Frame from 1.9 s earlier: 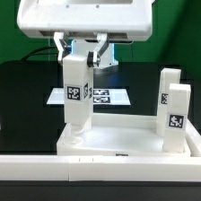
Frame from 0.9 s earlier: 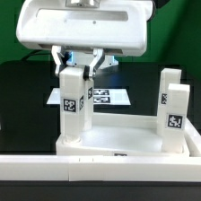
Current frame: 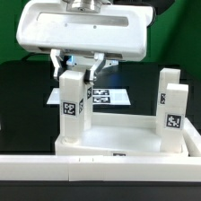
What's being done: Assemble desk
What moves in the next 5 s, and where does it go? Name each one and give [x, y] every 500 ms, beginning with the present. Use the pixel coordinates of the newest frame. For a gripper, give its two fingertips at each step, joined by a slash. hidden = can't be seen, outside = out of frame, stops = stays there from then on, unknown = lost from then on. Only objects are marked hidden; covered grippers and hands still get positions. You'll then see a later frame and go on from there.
white desk leg: [72, 109] [72, 109] [72, 109] [72, 109] [72, 109] [72, 109] [73, 109] [71, 109] [72, 111] [71, 112] [69, 112]
gripper: [64, 81]/[85, 83] [54, 80]/[95, 84] [54, 80]/[95, 84] [54, 78]/[95, 80] [62, 83]/[102, 84] [57, 88]/[96, 90] [64, 88]/[92, 91] [72, 88]/[85, 91] [76, 90]/[77, 95] [83, 93]/[78, 97] [77, 89]/[92, 98]

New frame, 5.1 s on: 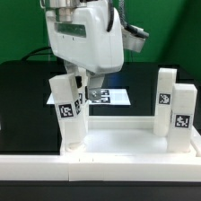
white desk leg: [69, 112] [69, 112] [69, 112] [68, 112] [68, 113] [74, 113] [76, 113] [76, 113] [75, 113] [71, 113] [67, 114]
white desk top with attached legs: [125, 139] [125, 139] [125, 139] [123, 139] [120, 139] [120, 139] [121, 139] [121, 139] [121, 139] [121, 139] [117, 139]
gripper: [75, 89]/[92, 98] [56, 90]/[89, 96] [55, 90]/[88, 94] [65, 91]/[79, 94] [69, 93]/[75, 98] [87, 96]/[83, 100] [69, 90]/[84, 101] [61, 92]/[91, 100] [62, 94]/[94, 100] [72, 96]/[85, 100] [71, 97]/[73, 102]

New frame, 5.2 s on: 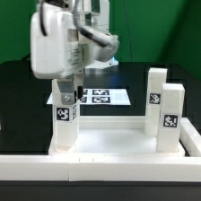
gripper: [74, 99]/[71, 103] [74, 98]/[68, 105] [61, 97]/[76, 105] [49, 96]/[87, 104] [60, 98]/[75, 102] [62, 99]/[71, 104] [71, 101]/[66, 106] [71, 99]/[63, 107] [62, 97]/[77, 108] [45, 98]/[73, 107] [40, 98]/[75, 104]

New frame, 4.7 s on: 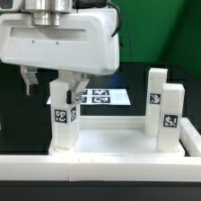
white desk leg: [64, 116] [62, 115] [60, 115] [62, 115] [64, 116] [67, 117] [67, 117] [67, 117] [68, 117] [69, 117] [70, 117]
white desk top with attached legs: [115, 139] [114, 138] [114, 138] [114, 138] [116, 138] [117, 139] [117, 139] [117, 139] [117, 139] [119, 139] [122, 138]
gripper: [37, 97]/[70, 104] [45, 99]/[70, 103] [52, 100]/[62, 103] [61, 101]/[58, 105] [64, 102]/[59, 106] [66, 100]/[55, 108] [63, 100]/[64, 109] [56, 101]/[85, 110] [49, 105]/[91, 112] [62, 107]/[79, 110] [63, 107]/[72, 111]

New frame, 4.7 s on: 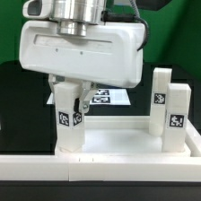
white desk leg: [70, 117] [71, 117] [72, 116] [79, 118] stops
white desk top with attached legs: [120, 139] [124, 138] [127, 138] [128, 139] stops
gripper: [62, 107]/[78, 111] [65, 107]/[69, 111] [70, 106]/[71, 110] [70, 104]/[71, 113] [71, 103]/[77, 113] [67, 102]/[86, 110] [61, 102]/[98, 110] [57, 103]/[98, 109] [53, 99]/[95, 103] [58, 98]/[97, 102] [68, 99]/[84, 101]

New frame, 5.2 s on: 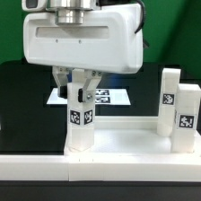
white desk leg: [81, 117] [80, 118] [80, 119] [80, 119] [80, 119] [80, 119] [79, 119] [78, 118] [77, 117] stops
gripper: [68, 99]/[82, 102] [67, 99]/[71, 103] [76, 99]/[68, 103] [77, 94]/[68, 103] [77, 98]/[91, 106] [63, 98]/[98, 103] [72, 99]/[86, 102] [73, 98]/[79, 102] [85, 99]/[77, 103] [82, 97]/[73, 102] [104, 73]/[88, 78]

